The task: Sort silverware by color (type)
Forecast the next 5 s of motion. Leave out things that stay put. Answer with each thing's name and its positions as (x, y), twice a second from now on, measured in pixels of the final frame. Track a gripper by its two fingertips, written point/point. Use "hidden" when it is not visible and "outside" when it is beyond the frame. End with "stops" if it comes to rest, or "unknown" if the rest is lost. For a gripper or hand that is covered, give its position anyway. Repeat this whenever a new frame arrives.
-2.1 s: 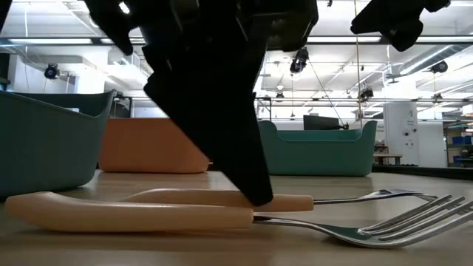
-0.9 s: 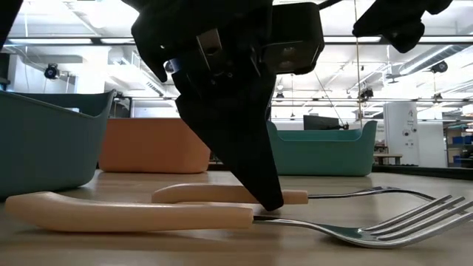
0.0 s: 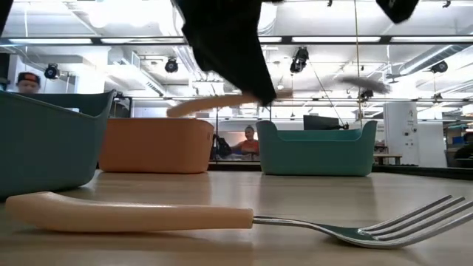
fork with tan handle: (278, 95) (240, 13) hidden hidden hidden hidden hidden hidden hidden hidden hidden
robot's left gripper: (268, 102)/(269, 101) (236, 21)/(237, 17) outside outside outside outside outside outside outside stops

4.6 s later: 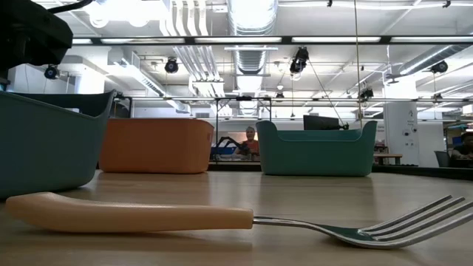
robot's left gripper: outside outside outside (91, 10)/outside outside outside (205, 8)/outside (216, 29)/(223, 20) (191, 46)/(200, 39) (173, 56)/(183, 51) (177, 56)/(186, 50)

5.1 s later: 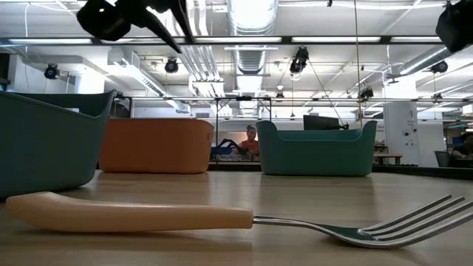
robot's left gripper: (181, 53)/(190, 47) (217, 19)/(224, 9) (216, 11)/(222, 1) (216, 11)/(222, 1) (217, 12)/(223, 2) (217, 12)/(223, 1) outside outside outside outside outside
robot's right gripper: outside outside outside outside outside outside outside (416, 58)/(416, 58) outside outside outside

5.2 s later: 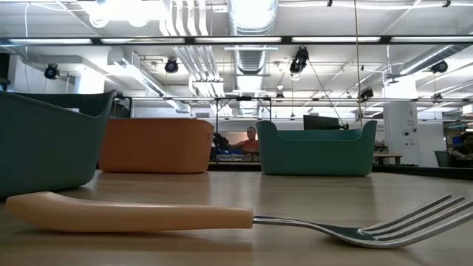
dark metal fork: hidden hidden (226, 52) (262, 139) (304, 198) (323, 198) (323, 198) (323, 198) (319, 173) (315, 142) (273, 102)
robot's left gripper: outside outside outside outside (225, 36)/(225, 36) (201, 38)/(201, 38) outside outside outside outside outside
robot's right gripper: outside outside outside outside (330, 15)/(330, 16) (360, 59)/(360, 60) (320, 108)/(322, 110) (298, 153)/(323, 160) (289, 189)/(306, 192) (287, 167)/(288, 167) (244, 36)/(245, 36)

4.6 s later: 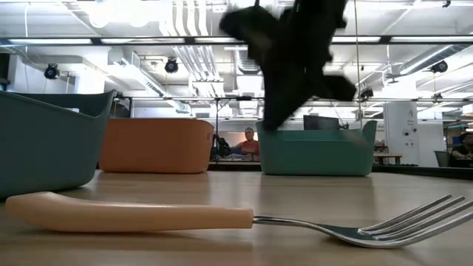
dark metal fork: (314, 136) (263, 94) (211, 52) (196, 86) (193, 103) (193, 103) hidden hidden hidden hidden hidden
robot's left gripper: outside outside outside outside (173, 1)/(173, 1) (172, 3)/(172, 3) (171, 8)/(171, 8) (177, 1)/(177, 1) (178, 2)/(178, 2) (190, 0)/(190, 0) outside
robot's right gripper: (277, 135)/(277, 135) (235, 25)/(235, 26) (210, 36)/(210, 36) (194, 79)/(194, 79) (192, 92)/(192, 92) (190, 92)/(193, 94) (202, 76)/(206, 80) (293, 84)/(294, 85) (307, 100)/(307, 100) (314, 63)/(314, 63) (322, 49)/(322, 49)

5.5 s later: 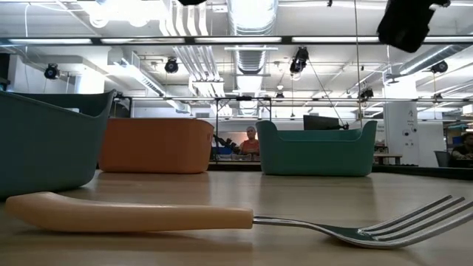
fork with tan handle: (238, 219) (238, 219) (238, 219) (238, 219) (238, 219) (245, 217) (253, 215) (253, 172) (276, 142) (298, 182) (299, 184)
robot's left gripper: outside outside (249, 32)/(249, 32) (259, 111)/(252, 79) (257, 170)/(247, 153) (257, 222)/(255, 230) (270, 225)/(270, 226) (275, 148)/(275, 148) (287, 55)/(287, 55) (292, 43)/(292, 43) (307, 72)/(307, 72)
robot's right gripper: (381, 34)/(381, 34) outside outside (437, 21)/(437, 21) (434, 15)/(434, 15) (429, 16)/(429, 16) (424, 16)/(424, 16) outside outside outside outside

